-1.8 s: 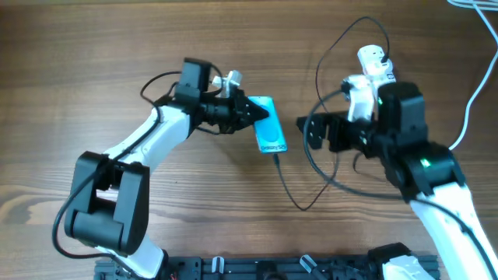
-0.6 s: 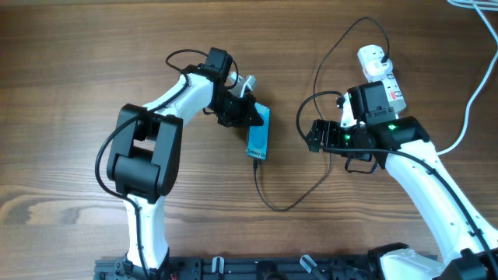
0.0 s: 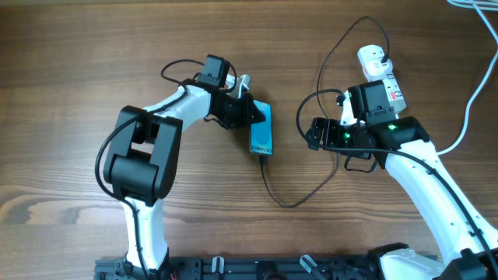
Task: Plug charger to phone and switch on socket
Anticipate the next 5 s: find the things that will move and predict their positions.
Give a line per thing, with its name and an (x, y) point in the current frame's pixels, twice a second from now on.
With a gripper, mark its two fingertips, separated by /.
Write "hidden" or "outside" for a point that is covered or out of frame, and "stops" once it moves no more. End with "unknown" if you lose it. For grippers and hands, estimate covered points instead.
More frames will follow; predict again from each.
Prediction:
turquoise-screen smartphone: (261, 128) (259, 129) (268, 129) (273, 129) stops
robot's left gripper: (262, 121)/(264, 120) (259, 124)/(264, 123) (256, 125)/(264, 122) (223, 127)/(236, 122) (157, 128)/(203, 123) (138, 72)/(187, 67) (55, 16)/(108, 6) (4, 63)/(92, 69) outside/(99, 203) (18, 260)/(124, 266) (33, 232)/(128, 230)
robot's right gripper: (308, 137)/(343, 143) (308, 136)/(343, 143) (307, 134)/(342, 140) (307, 135)/(342, 141) (308, 135)/(342, 141) (308, 134)/(342, 141) (308, 134)/(342, 141) (310, 133)/(345, 141) (320, 132)/(354, 149) (333, 122)/(364, 141) (395, 103)/(395, 104)

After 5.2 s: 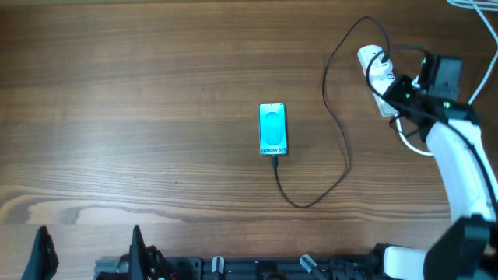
robot's left gripper: (43, 221)/(131, 219) (75, 207)/(145, 207) (90, 214)/(150, 210) (85, 215)/(145, 209) (85, 215)/(145, 209) (85, 215)/(145, 209) (85, 215)/(145, 209) (59, 198)/(127, 192) (105, 150)/(150, 151) (116, 148)/(162, 154) (128, 139)/(169, 143)
robot's right gripper: (397, 92)/(397, 92) (400, 74)/(400, 74) (400, 72)/(401, 72) (394, 73)/(394, 73) (392, 74)/(393, 74) (390, 76)/(390, 76) (391, 88)/(391, 88) (447, 61)/(447, 61) (438, 113)/(438, 113) (422, 138)/(423, 138) (427, 149)/(427, 150)

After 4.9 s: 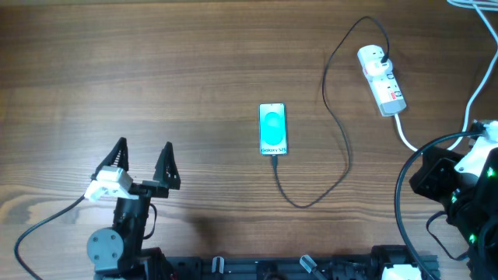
robot's left gripper: (125, 139)/(167, 142) (139, 148)/(176, 149) (139, 149)/(176, 149) (139, 149)/(176, 149) (139, 149)/(175, 149) (139, 149)/(175, 149) (139, 149)/(175, 149) (139, 149)/(175, 149) (144, 146)/(185, 153) stops
robot's right gripper: (427, 149)/(427, 149) (427, 150)/(427, 150) (388, 159)/(425, 175) (385, 152)/(431, 167) (375, 132)/(428, 125) (357, 140)/(403, 133) (349, 147)/(393, 139) stops

